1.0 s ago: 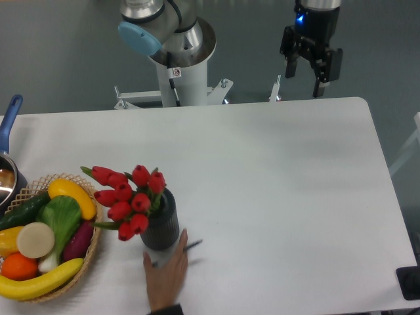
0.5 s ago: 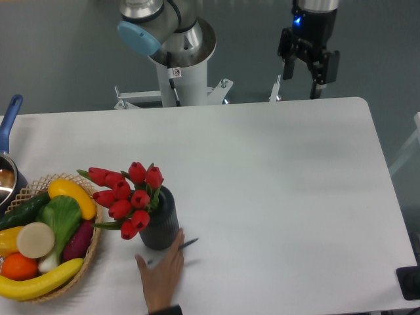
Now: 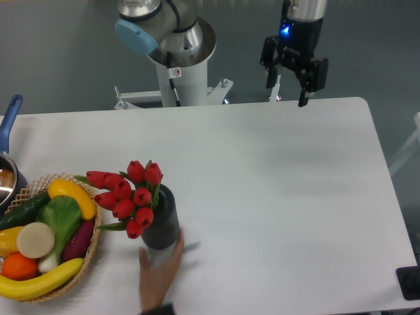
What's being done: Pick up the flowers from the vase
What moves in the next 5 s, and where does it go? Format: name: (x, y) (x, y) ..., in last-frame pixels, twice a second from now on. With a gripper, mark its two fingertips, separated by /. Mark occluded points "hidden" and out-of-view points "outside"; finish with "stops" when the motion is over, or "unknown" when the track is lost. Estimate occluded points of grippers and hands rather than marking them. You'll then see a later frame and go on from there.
bunch of red tulips: (131, 199) (131, 199) (131, 199) (131, 199) (131, 199) (131, 199) (131, 199) (131, 199) (129, 197) (129, 194) (125, 186)
gripper: (300, 105)/(271, 88) (271, 133)/(240, 113) (234, 165)/(202, 142) (199, 186)/(169, 159) (178, 196)/(151, 167) (165, 205)/(141, 174) (154, 214)/(132, 182) (146, 214)/(129, 188) (140, 209)/(132, 196) (142, 207)/(133, 195) (138, 199)/(128, 186)

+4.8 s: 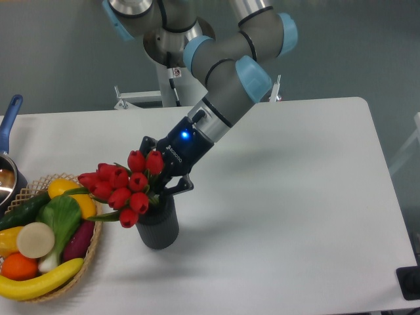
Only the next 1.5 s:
bunch of red tulips: (127, 189) (122, 181) (119, 171) (117, 155)
gripper: (140, 202)/(131, 189) (132, 195)/(121, 182) (130, 190)/(118, 176) (130, 178)/(116, 164)

